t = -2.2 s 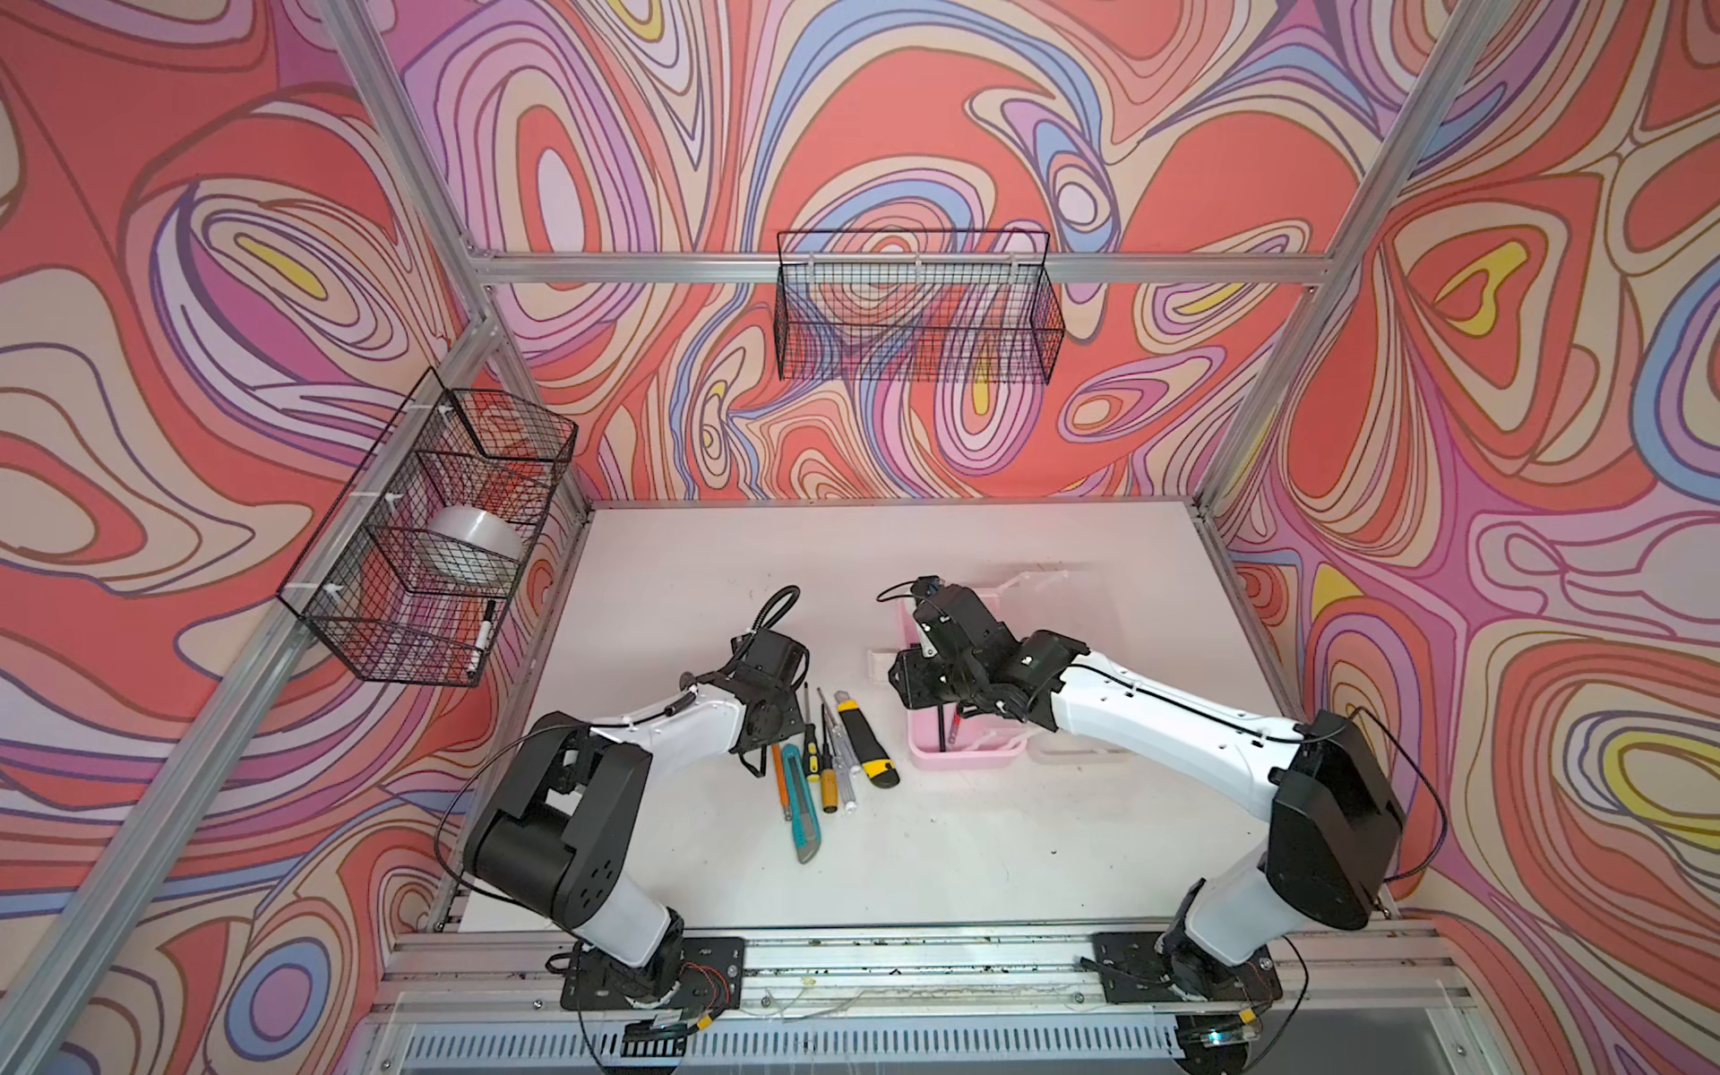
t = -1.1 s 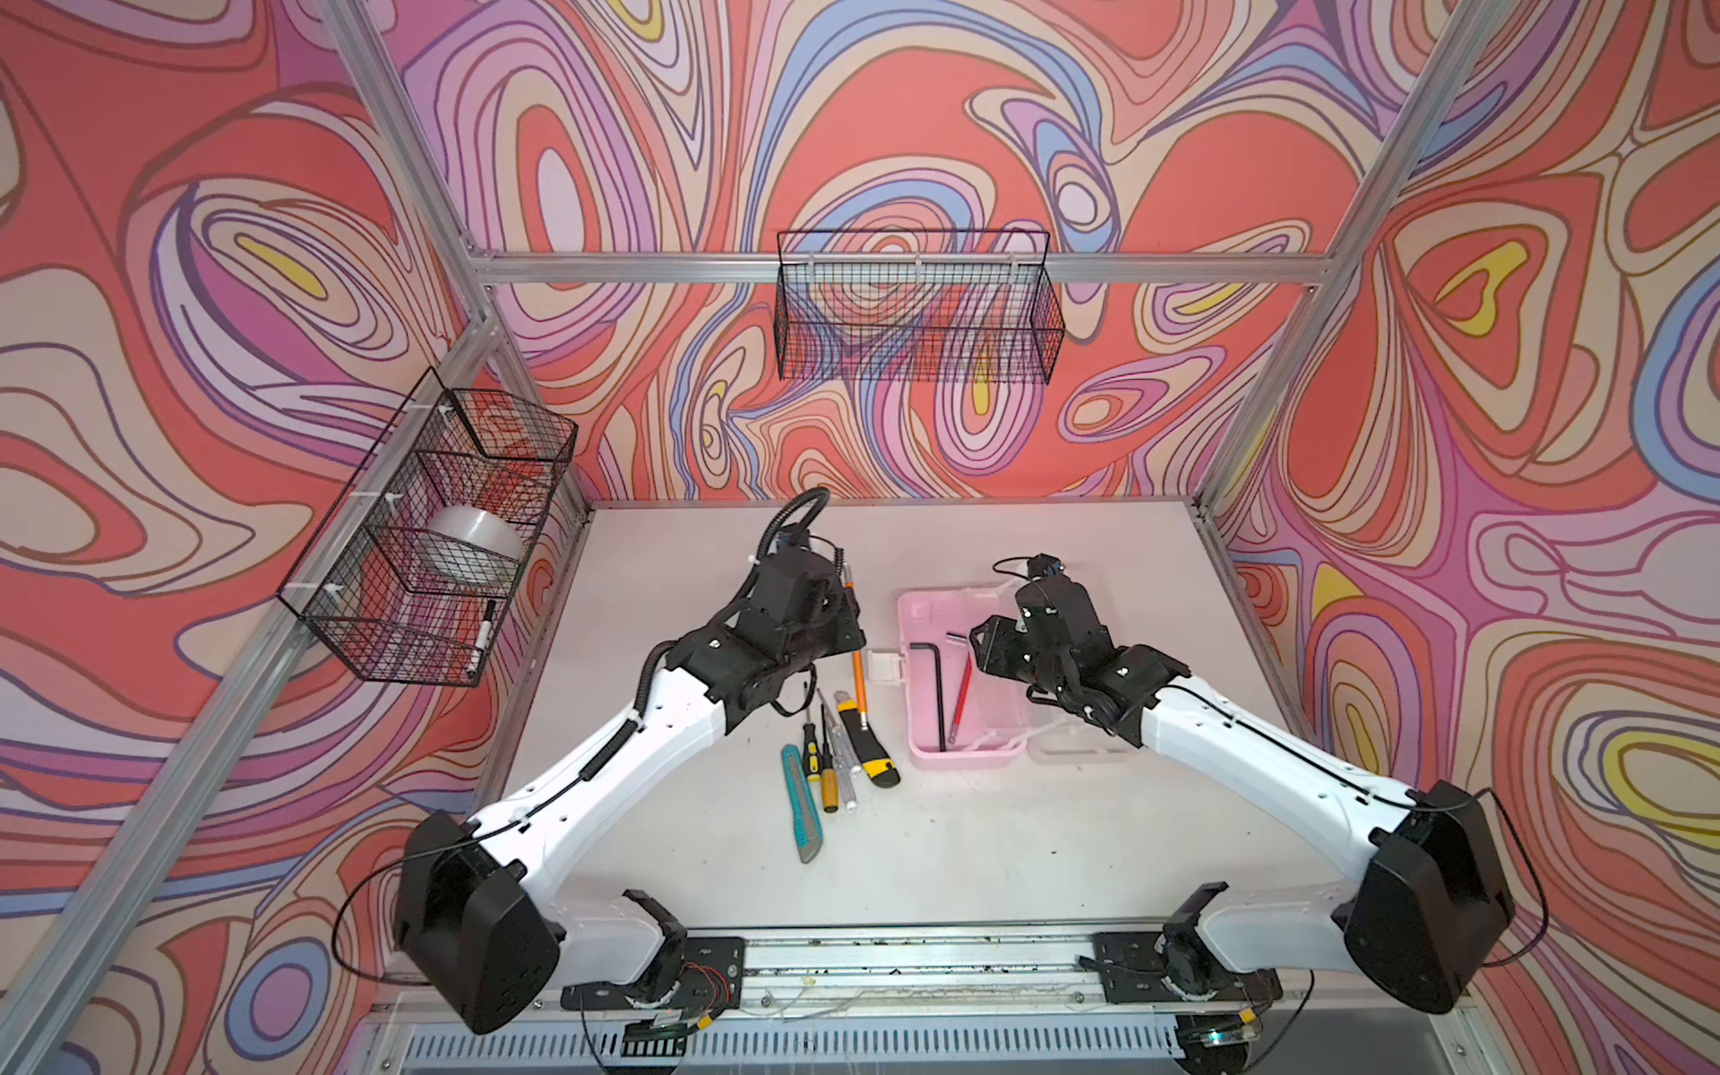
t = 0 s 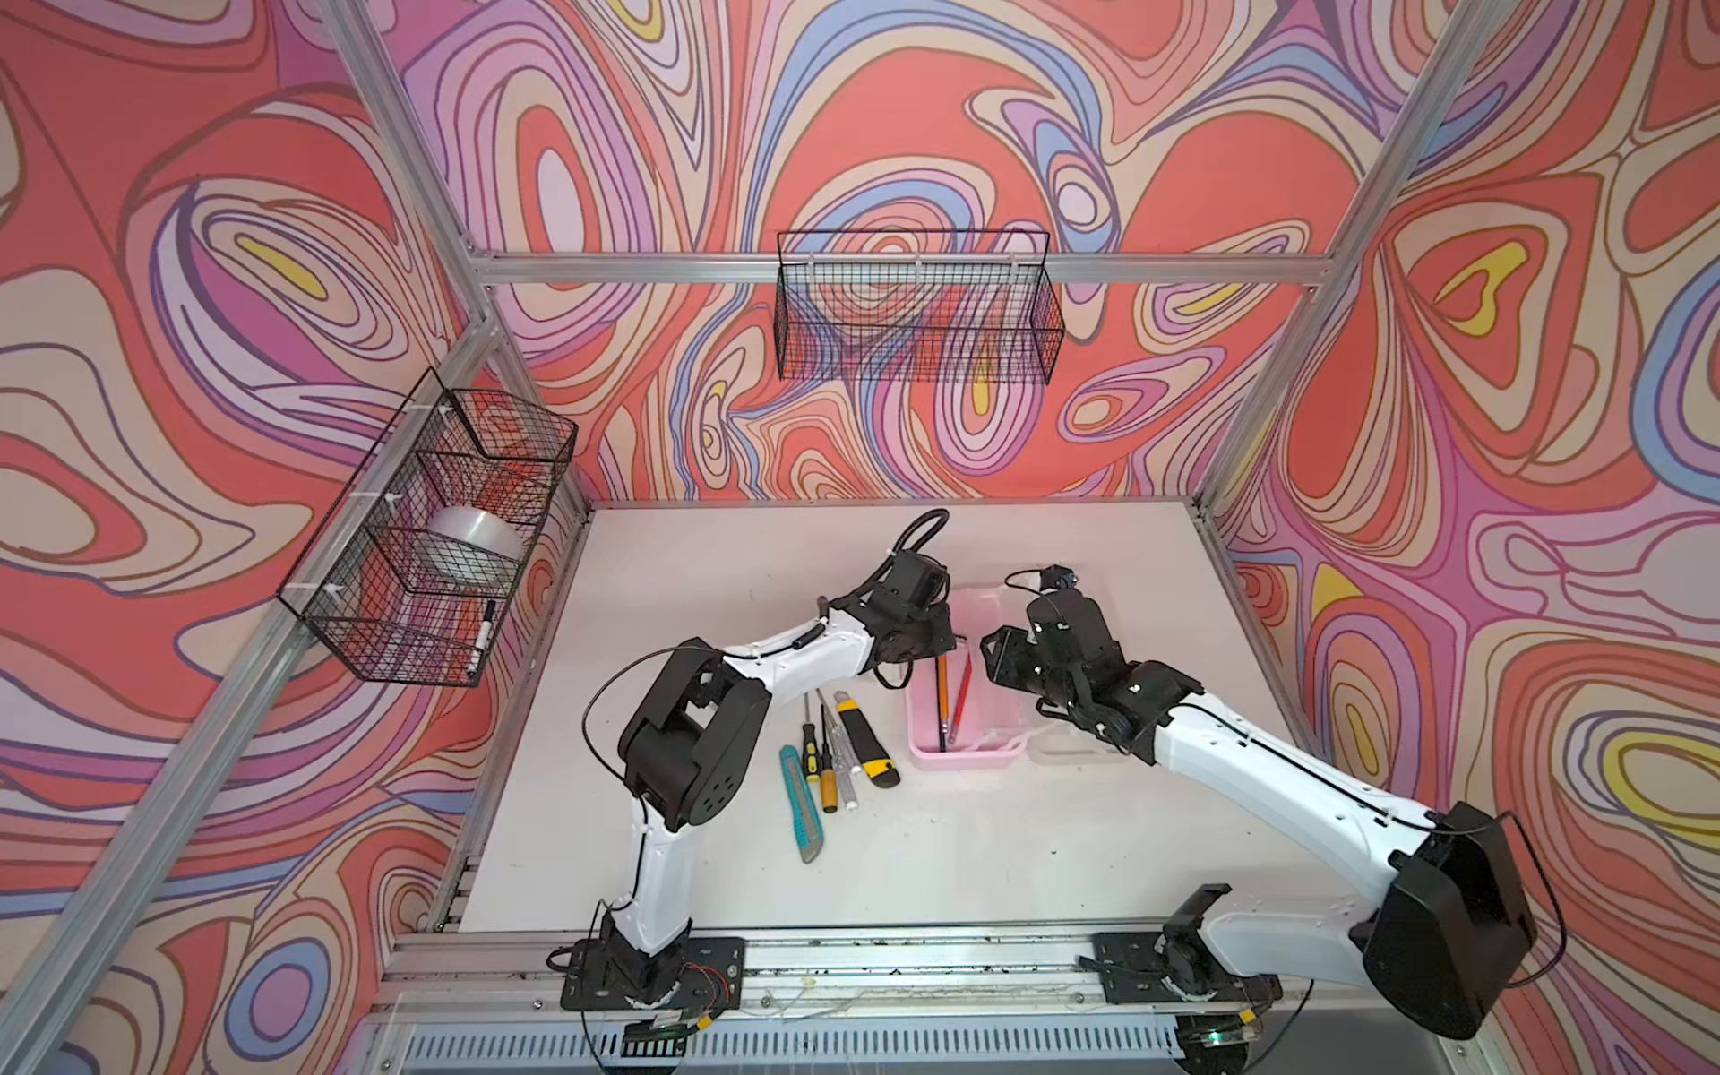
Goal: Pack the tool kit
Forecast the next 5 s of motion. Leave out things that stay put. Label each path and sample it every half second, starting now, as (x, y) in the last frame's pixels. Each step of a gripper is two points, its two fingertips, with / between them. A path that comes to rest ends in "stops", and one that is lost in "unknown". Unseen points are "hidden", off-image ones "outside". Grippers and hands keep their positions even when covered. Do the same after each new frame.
robot's left gripper: (944, 635)/(946, 634) (954, 648)/(963, 647) (950, 639)/(966, 636) (845, 637)/(877, 635) (748, 728)/(784, 715) (761, 719)/(795, 706) stops
robot's right gripper: (983, 641)/(1006, 648) (983, 643)/(1007, 649) (980, 633)/(1005, 638) (918, 618)/(949, 616) (846, 718)/(886, 703) (850, 744)/(883, 729) stops

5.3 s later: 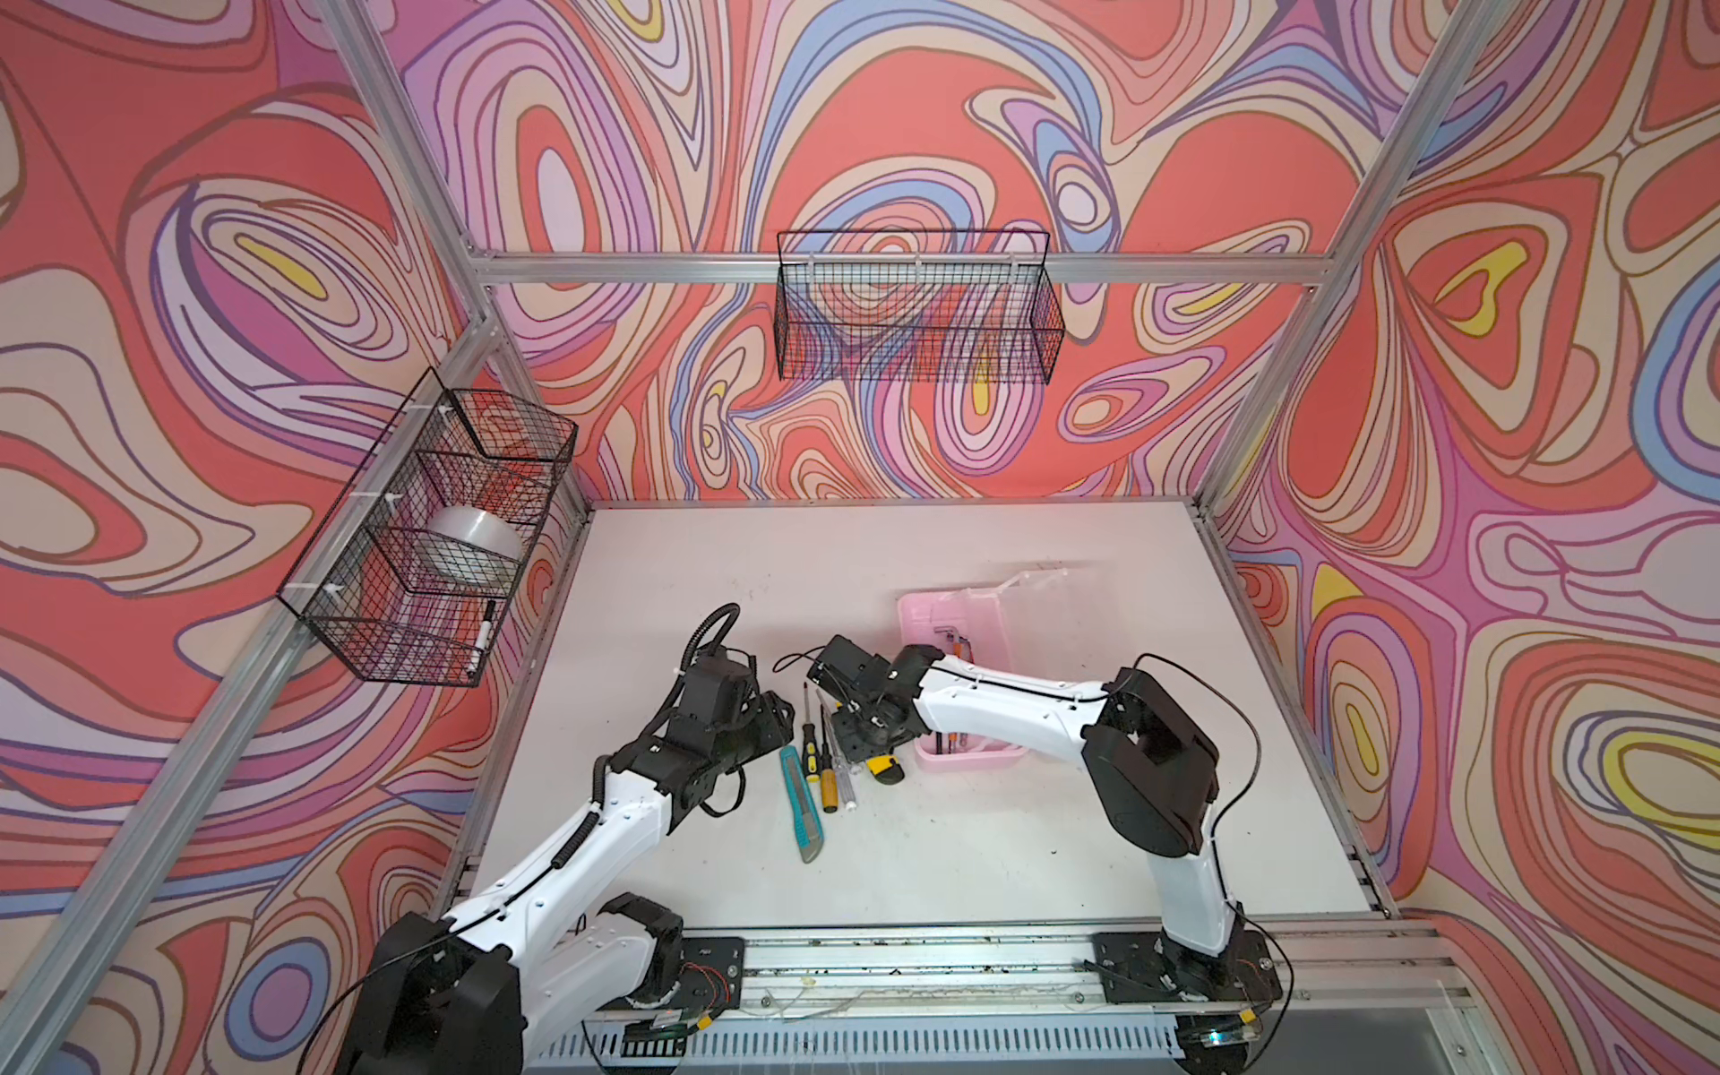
yellow and black utility knife: (871, 736) (894, 717) (977, 673) (1002, 659) stops
robot's left gripper: (762, 724)/(790, 710) (743, 710)/(772, 696) (744, 704)/(771, 690) (746, 707)/(774, 693) (748, 703)/(776, 690) (731, 708)/(758, 692) (706, 755)/(732, 734) (704, 765)/(729, 744) stops
robot's right gripper: (853, 743)/(874, 734) (855, 731)/(878, 721) (974, 650)/(999, 646) (984, 658)/(1008, 654) (972, 630)/(1009, 625) (852, 669)/(888, 657) (789, 767)/(816, 754) (784, 805)/(810, 793) stops

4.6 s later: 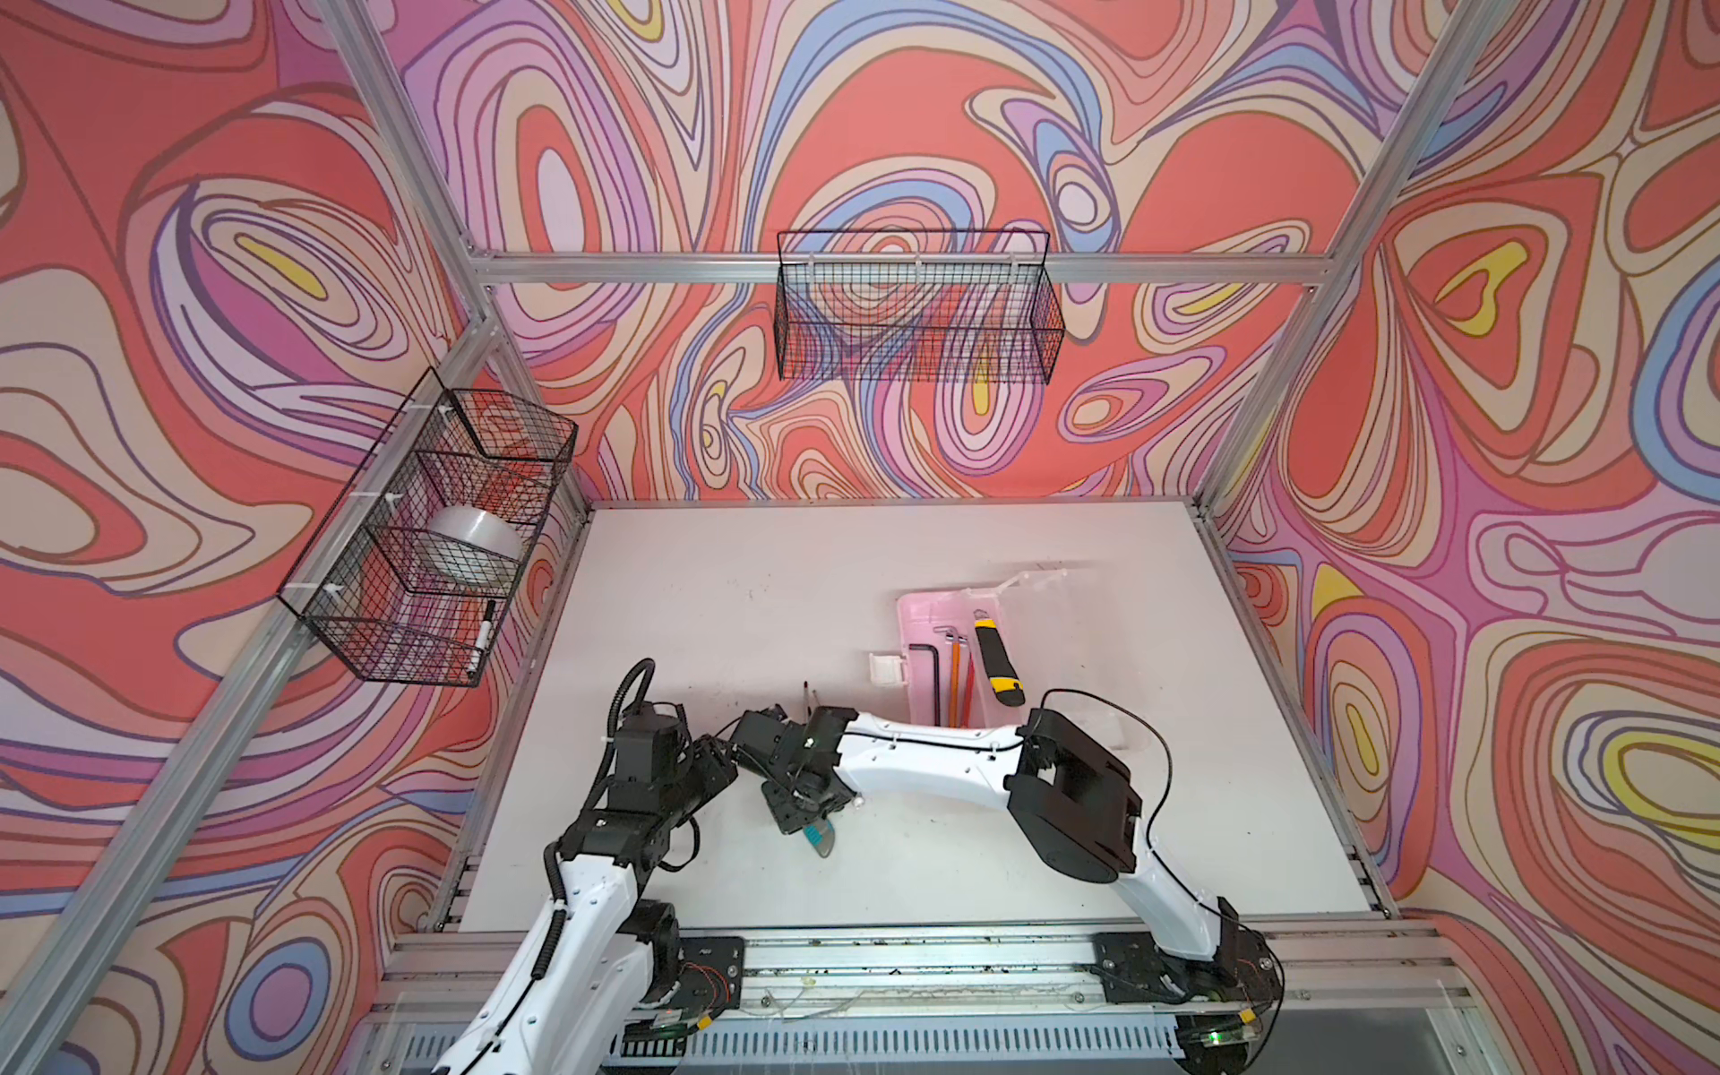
teal utility knife: (806, 801) (809, 799) (809, 798) (815, 776) (887, 700) (977, 642) (1006, 647) (1019, 645) hidden (1021, 645) (1021, 645)
robot's left gripper: (706, 769)/(731, 749) (706, 772)/(731, 751) (706, 766)/(731, 747) (711, 764)/(734, 745) (752, 706)/(776, 692) (760, 682)/(784, 668) (762, 686)/(786, 671) (762, 686)/(789, 671) (785, 703)/(812, 692) (790, 734)/(814, 725) (791, 750)/(814, 743)
robot's right gripper: (789, 812)/(816, 797) (798, 809)/(819, 796) (799, 809)/(817, 798) (798, 779)/(816, 769) (871, 691)/(890, 685) (980, 635)/(999, 632) (1004, 641)/(1025, 636) (993, 641)/(1025, 634) (886, 642)/(916, 633) (855, 705)/(881, 696) (855, 708)/(880, 699)

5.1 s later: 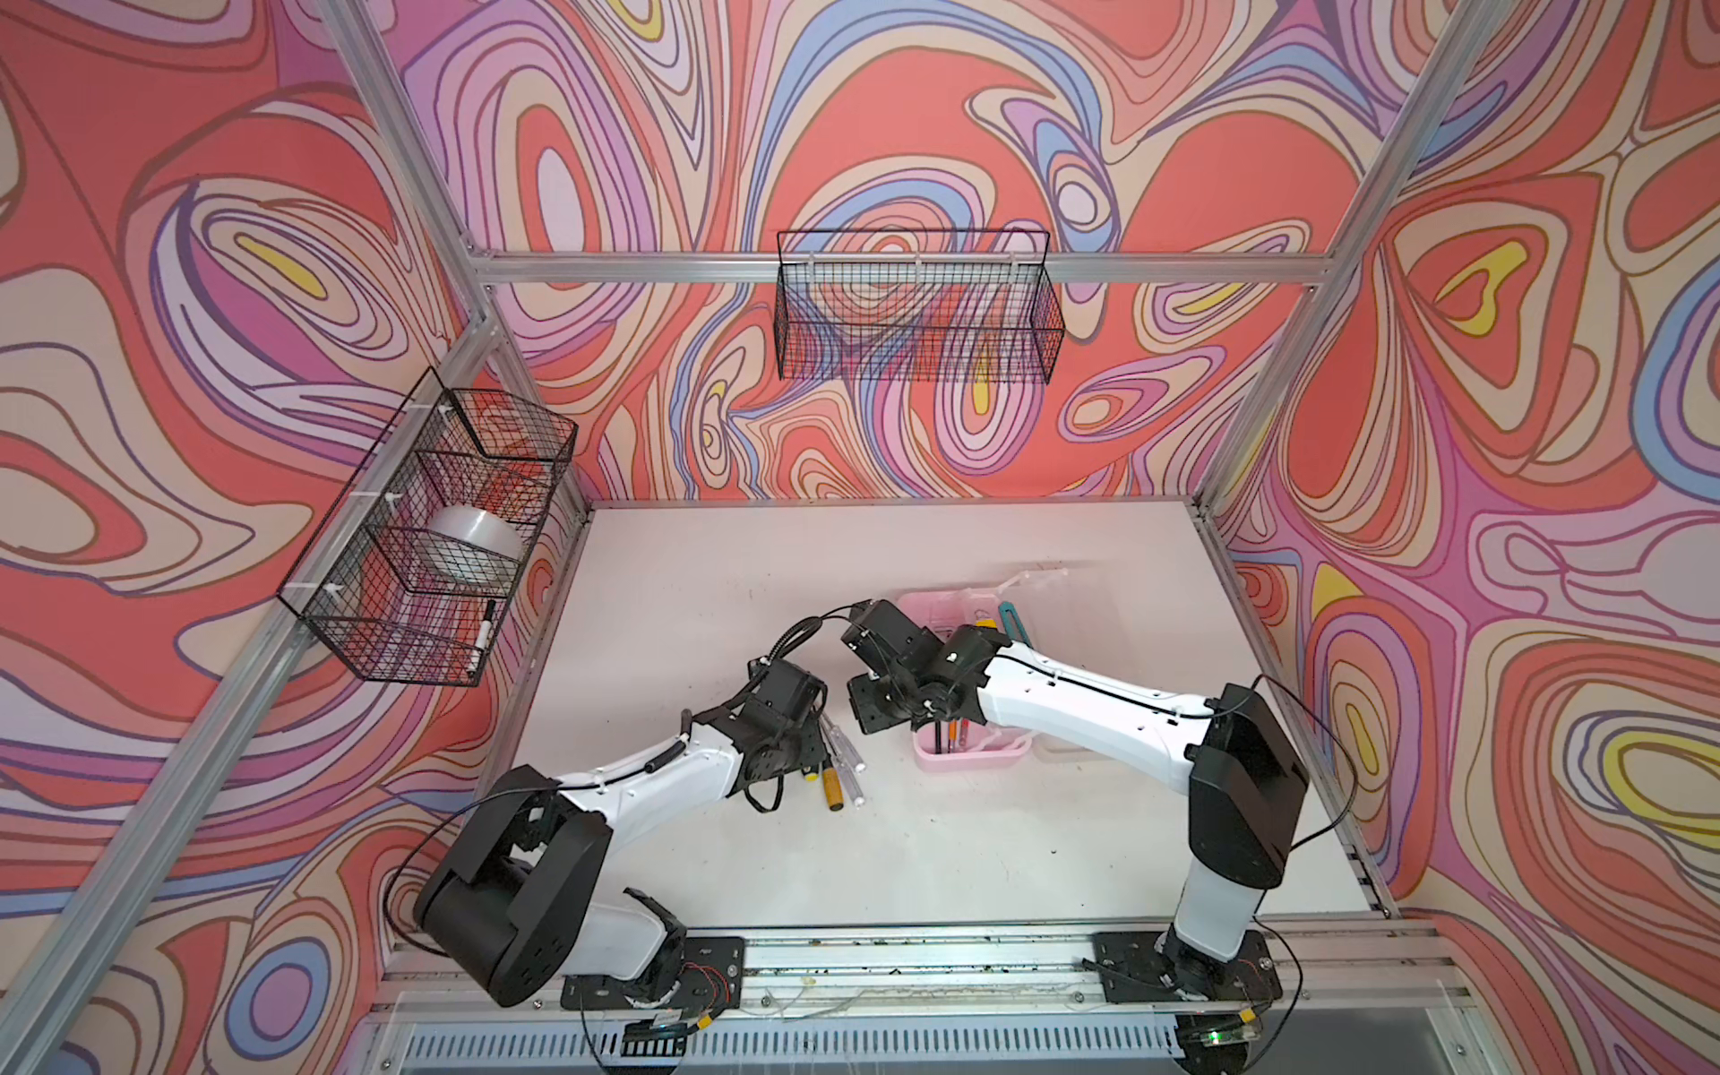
black and yellow screwdriver: (806, 728) hidden hidden hidden hidden hidden hidden (1062, 641) stops
robot's left gripper: (789, 749)/(812, 741) (742, 731)/(768, 718) (728, 775)/(750, 758) (732, 776)/(754, 759) (733, 776)/(755, 760) (738, 748)/(761, 733) (754, 737)/(776, 723) stops
robot's right gripper: (854, 708)/(879, 699) (808, 738)/(834, 727) (793, 761)/(816, 751) (790, 760)/(812, 752) (797, 759)/(811, 754) (842, 683)/(857, 678) (1048, 649)/(1065, 648) (1055, 666)/(1072, 665) (1050, 666)/(1081, 664) (947, 604)/(978, 598) (828, 737)/(845, 729)

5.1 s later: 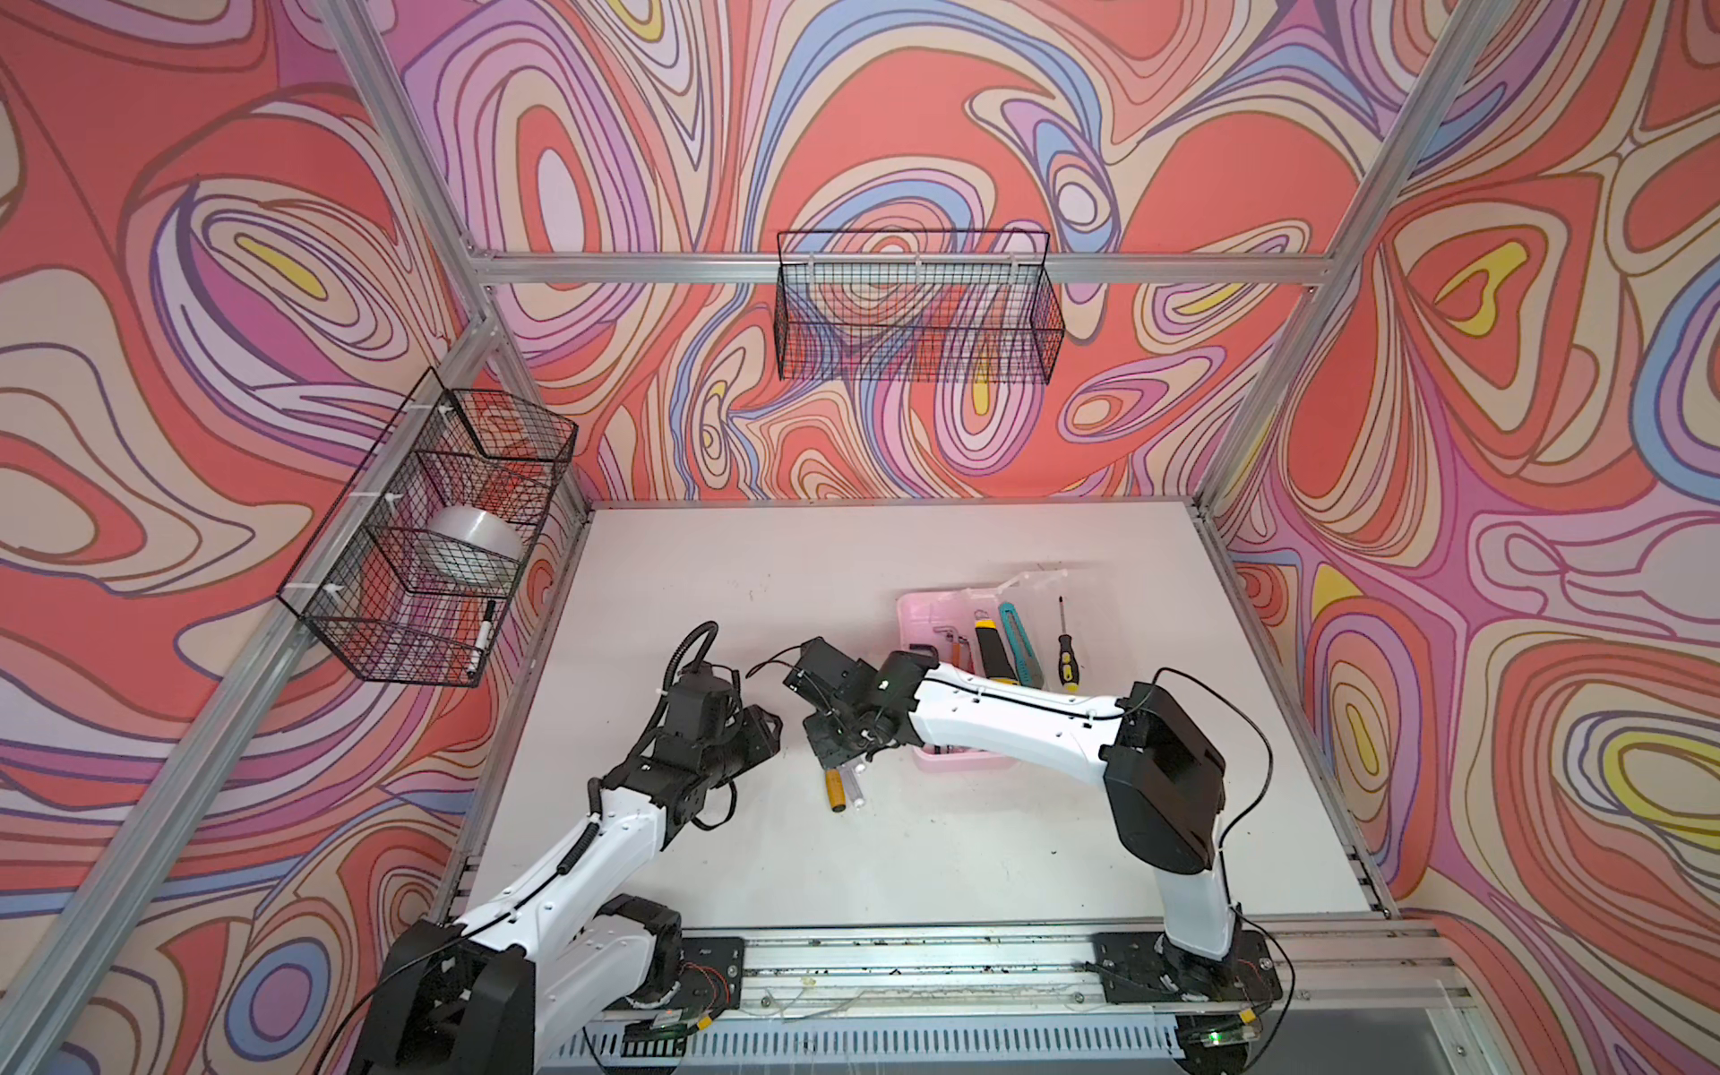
robot's right gripper: (825, 741)/(840, 734) (824, 759)/(840, 751) (845, 745)/(859, 740) (847, 749)/(857, 745) (850, 729)/(858, 726) (1028, 625)/(1038, 625) (1054, 657)/(1064, 657) (1049, 655)/(1068, 655) (1004, 624)/(1023, 623) (857, 721)/(871, 714) (837, 764)/(851, 758)

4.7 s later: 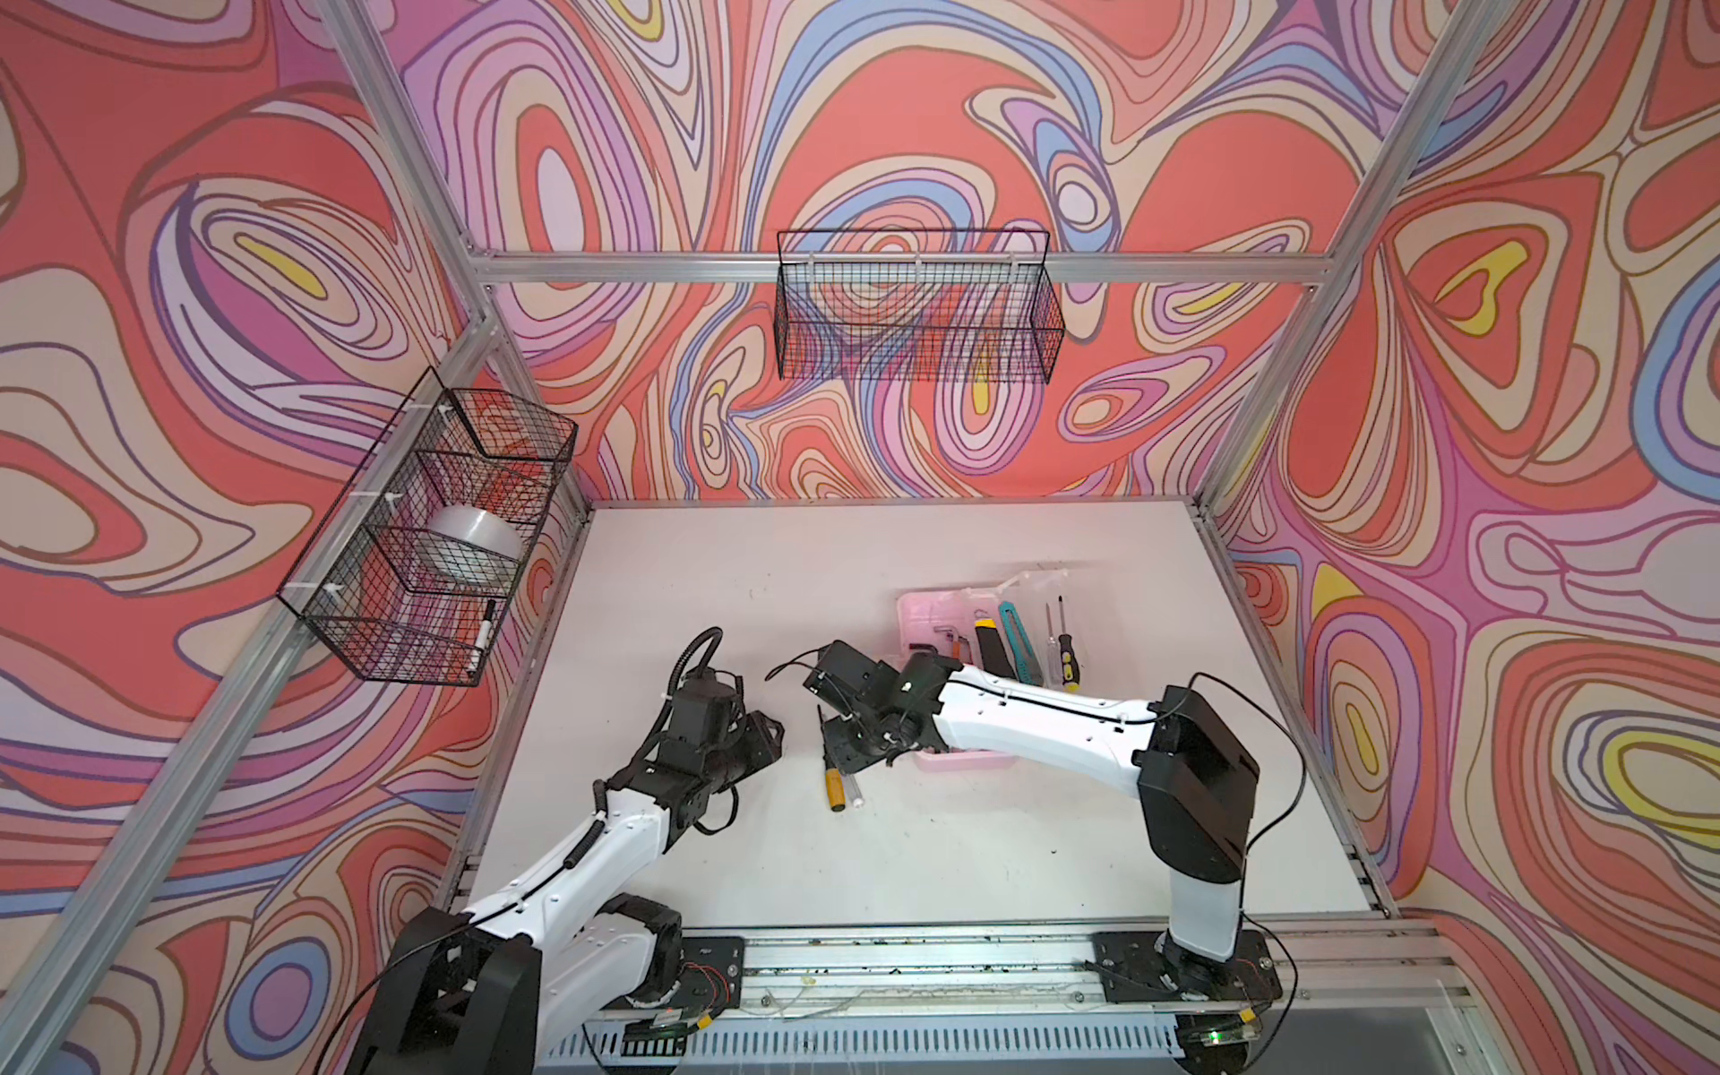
clear-handled screwdriver: (844, 763) (844, 763) (844, 763) (847, 761) hidden hidden hidden hidden hidden (1115, 642) (1115, 642)
robot's right gripper: (842, 749)/(855, 743) (840, 771)/(853, 764) (841, 778)/(854, 772) (842, 775)/(850, 771) (896, 675)/(905, 671) (1075, 626)/(1086, 625) (1096, 647)/(1106, 646) (1092, 650)/(1115, 647) (1006, 620)/(1029, 619) (864, 707)/(888, 704) (813, 752)/(839, 748)

